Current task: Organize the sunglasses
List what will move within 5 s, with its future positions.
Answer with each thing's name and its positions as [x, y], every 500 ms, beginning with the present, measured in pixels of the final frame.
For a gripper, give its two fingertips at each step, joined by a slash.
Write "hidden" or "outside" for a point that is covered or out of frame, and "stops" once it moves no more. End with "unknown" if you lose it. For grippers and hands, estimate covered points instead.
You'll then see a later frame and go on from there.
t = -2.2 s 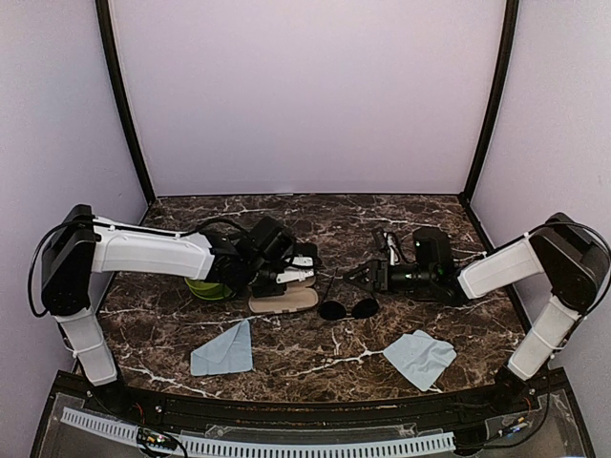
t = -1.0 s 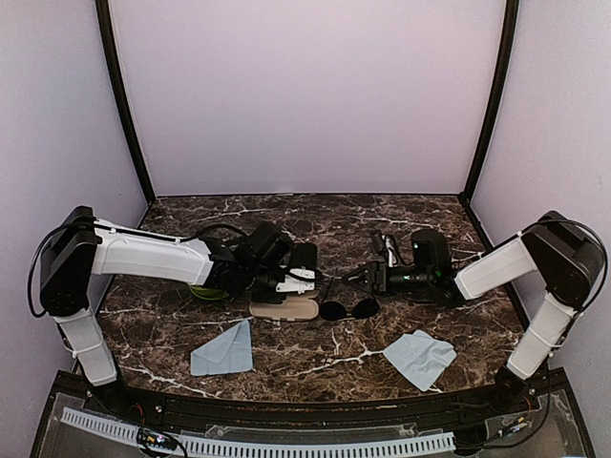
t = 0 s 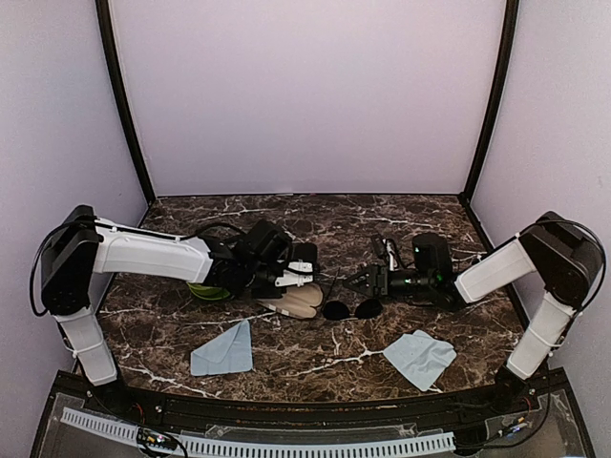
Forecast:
light blue cleaning cloth: [225, 352] [225, 352] [225, 352] [240, 358] [277, 372] [292, 374] stops
robot's left gripper: [282, 267]/[282, 283] [262, 264]/[273, 283] [217, 332]/[236, 344] [225, 347]/[245, 364] [284, 357]/[301, 377] [300, 352]/[314, 376] [282, 365]/[290, 376] [290, 371]/[296, 380] [289, 374]/[294, 383] [289, 376]/[293, 381] [289, 377]/[290, 379]
robot's right gripper: [344, 284]/[353, 288] [348, 283]/[365, 282] [343, 300]/[361, 297] [340, 301]/[357, 298] [345, 293]/[363, 290] [357, 293]/[376, 291] [350, 300]/[368, 298] [346, 301]/[364, 299] stops

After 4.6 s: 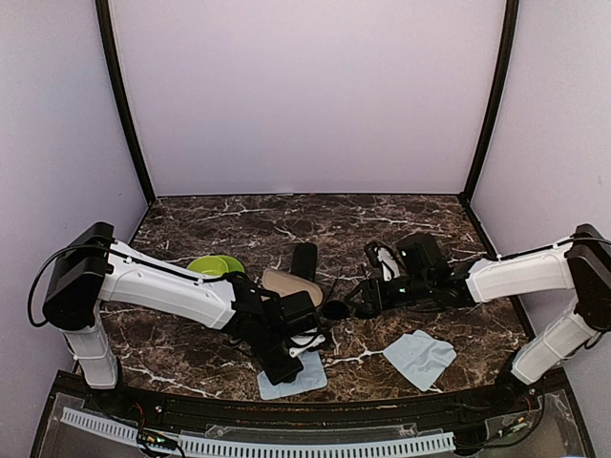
robot's left gripper: [289, 376]/[292, 381] [289, 377]/[290, 378] [291, 369]/[292, 369] [292, 369]/[296, 377] [290, 375]/[293, 382] [292, 379]/[292, 380] [292, 379]/[293, 380] [290, 366]/[290, 367] [273, 351]/[274, 351] [254, 340]/[258, 346] [252, 335]/[262, 350]
robot's right gripper: [346, 301]/[363, 299] [345, 301]/[362, 299] [345, 302]/[362, 299] [344, 306]/[361, 304] [345, 304]/[362, 302] [345, 305]/[362, 303] [345, 305]/[362, 303] [345, 305]/[362, 303] [344, 307]/[362, 304] [343, 309]/[361, 306] [335, 323]/[353, 317]

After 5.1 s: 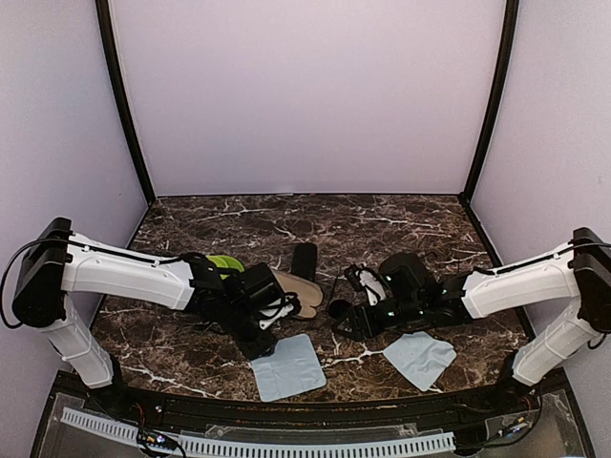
light blue cleaning cloth: [287, 367] [287, 367] [287, 367] [287, 367] [283, 364] [278, 360] [274, 356] [274, 354] [275, 353] [272, 356] [269, 359]
robot's left gripper: [261, 338]/[271, 353] [313, 354]/[322, 370] [316, 349]/[325, 363] [305, 343]/[316, 357] [282, 334]/[295, 345] [263, 327]/[279, 336] [271, 321]/[288, 330] [248, 332]/[265, 341] [250, 343]/[266, 349] [247, 348]/[263, 355] [240, 364]/[256, 372]
robot's right gripper: [333, 329]/[351, 322] [345, 314]/[365, 311] [352, 310]/[372, 307] [353, 315]/[373, 312] [352, 315]/[372, 312] [350, 317]/[369, 314] [346, 324]/[365, 320] [316, 339]/[333, 333] [300, 346]/[316, 342] [301, 345]/[317, 340] [303, 344]/[320, 338]

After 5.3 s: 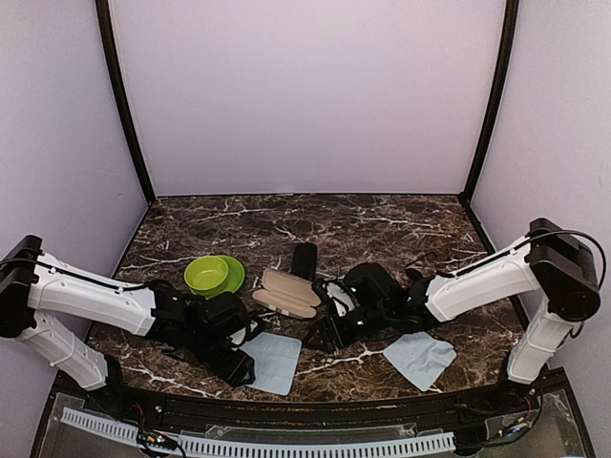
light blue cleaning cloth: [267, 362] [266, 362] [265, 362] [264, 362] [264, 362] [264, 362] [264, 362] [267, 360] [275, 355] [283, 351] [282, 353]
robot's left gripper: [237, 371]/[253, 381] [236, 350]/[253, 361] [235, 318]/[250, 325] [239, 317]/[253, 323] [246, 327]/[256, 332] [246, 328]/[255, 333] [251, 328]/[256, 331] [254, 329]/[255, 330] [263, 331]/[264, 331] [268, 315]/[268, 316] [267, 321]/[268, 321]
robot's right gripper: [304, 344]/[321, 337] [299, 336]/[315, 329] [287, 345]/[301, 337] [290, 346]/[298, 339] [293, 343]/[298, 340] [296, 342]/[297, 341] [296, 342]/[297, 341] [299, 340]/[299, 339] [314, 333]/[314, 333] stops

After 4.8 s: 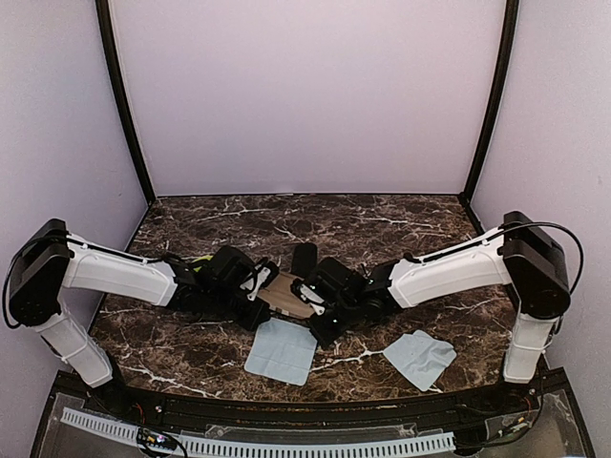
light blue cleaning cloth: [283, 351] [282, 355] [281, 359] [279, 363] stops
robot's left gripper: [268, 316]/[268, 316] [266, 323]/[267, 323] [261, 334]/[261, 334] [261, 340]/[262, 341] [257, 346]/[257, 347] [257, 348]/[257, 349] [256, 349]/[257, 350] [256, 349]/[257, 350] [256, 350]/[256, 351] [255, 352]/[256, 353] [254, 352]/[258, 356]
robot's right gripper: [313, 331]/[314, 331] [312, 339]/[312, 339] [308, 348]/[308, 347] [304, 355]/[305, 355] [302, 361]/[302, 360] [303, 364]/[303, 364] [301, 367]/[302, 367] [300, 369]/[301, 369] [300, 369]/[300, 369] [301, 370]/[301, 370] [299, 376]/[303, 371]

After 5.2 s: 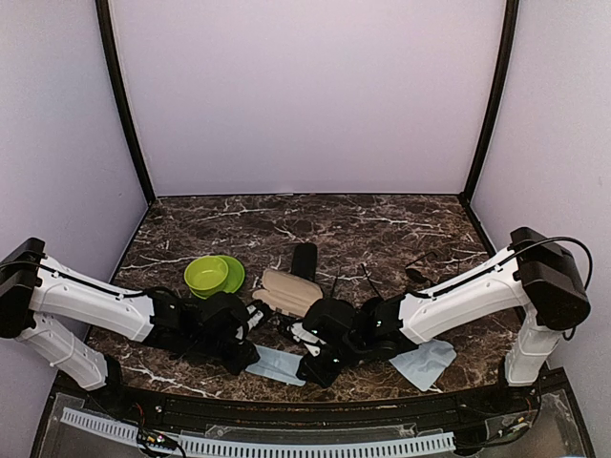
light blue cleaning cloth: [277, 365] [278, 365] [278, 365] [278, 365] [278, 365] [278, 365] [278, 365] [279, 362] [281, 348] [282, 319] [282, 309]
robot's left gripper: [253, 354]/[258, 359] [246, 358]/[254, 365] [245, 344]/[257, 352] [247, 337]/[259, 344] [252, 338]/[262, 344] [252, 339]/[262, 345] [254, 343]/[259, 345] [257, 344]/[258, 344] [262, 327]/[262, 328] [265, 296]/[266, 297] [261, 287]/[262, 288]
robot's right gripper: [298, 378]/[302, 373] [300, 381]/[306, 373] [308, 350]/[317, 344] [308, 359]/[316, 354] [308, 360]/[312, 358] [308, 361]/[311, 359] [309, 361]/[310, 359] [309, 359]/[310, 359] [311, 344]/[312, 344] [310, 327]/[310, 326] [306, 308]/[307, 307]

